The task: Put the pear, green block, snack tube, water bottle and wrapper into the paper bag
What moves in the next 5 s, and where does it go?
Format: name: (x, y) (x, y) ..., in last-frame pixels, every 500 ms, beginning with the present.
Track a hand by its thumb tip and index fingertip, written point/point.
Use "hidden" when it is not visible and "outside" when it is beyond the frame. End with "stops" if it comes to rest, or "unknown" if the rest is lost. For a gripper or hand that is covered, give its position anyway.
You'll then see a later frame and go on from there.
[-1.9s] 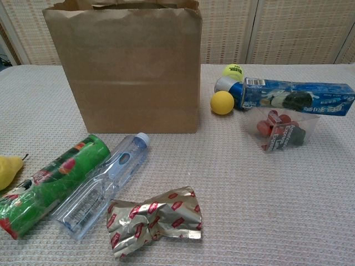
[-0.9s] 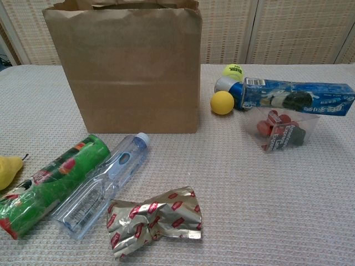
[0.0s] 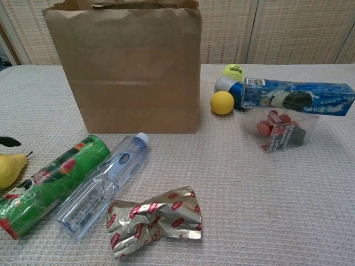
yellow pear: (8, 170) (11, 166) hidden hidden (113, 1) hidden hidden hidden hidden hidden hidden
five-fingered robot hand: (0, 180)/(20, 144) (0, 176)/(22, 151) outside outside (110, 4)/(122, 0) (115, 2)/(128, 0) (81, 7)/(92, 4) (0, 33)/(4, 18) outside outside outside

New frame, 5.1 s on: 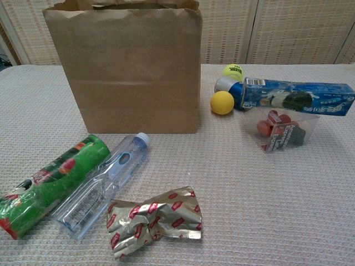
five-fingered robot hand: outside (0, 211)/(7, 183) outside outside outside (94, 0)/(110, 0) outside outside outside (0, 150)/(39, 139) (0, 169)/(52, 162)

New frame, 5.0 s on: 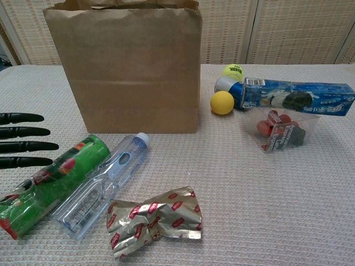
green snack tube: (51, 186) (52, 187) (54, 183) (49, 181) (42, 182) (23, 122) hidden hidden (72, 2) (90, 1) (108, 2)
five-fingered robot hand: (0, 169)/(52, 162) (14, 191)/(70, 191) (23, 187)/(76, 186) (25, 184)/(72, 184) (26, 185)/(64, 190) (11, 125)/(43, 129) outside outside (60, 3)/(78, 0) (71, 7)/(86, 0) outside

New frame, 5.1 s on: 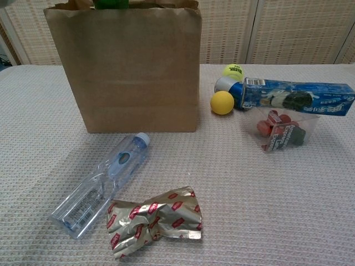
clear water bottle: (100, 186) (100, 186) (100, 186) (100, 186) (100, 186) (100, 186) (100, 186) (100, 186) (100, 186) (92, 182) (61, 137)
five-fingered robot hand: outside (121, 11)/(133, 0) (120, 9)/(133, 0) outside outside (0, 82)/(33, 59) (19, 153)/(78, 148) (52, 180)/(116, 188) (71, 190)/(130, 199) (70, 191)/(117, 199) (47, 146)/(76, 150)

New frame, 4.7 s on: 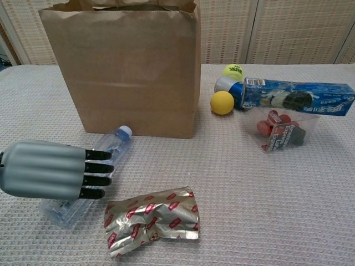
clear water bottle: (86, 178) (39, 101) (1, 30) (43, 1) (83, 2) (107, 3) hidden hidden hidden hidden hidden
five-fingered robot hand: (67, 188)/(103, 194) (30, 110)/(51, 111) (0, 27)/(5, 21) outside outside outside (128, 7)/(141, 0) outside (12, 93)/(43, 79) (33, 220)/(95, 161) (75, 251)/(139, 193)

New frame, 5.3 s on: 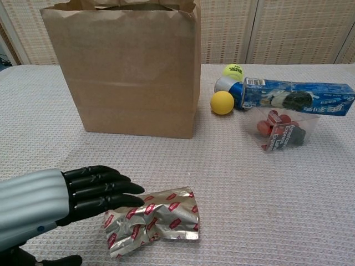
gold and red foil wrapper: (151, 220) (151, 220) (151, 220) (149, 216) (132, 205) (92, 178) (43, 131) (10, 44) hidden hidden hidden
five-fingered robot hand: (80, 259)/(143, 203) (103, 265)/(163, 225) (119, 265)/(180, 222) (129, 252)/(172, 225) (128, 219)/(151, 215) (101, 173)/(109, 181) (57, 112)/(60, 125) outside outside outside outside

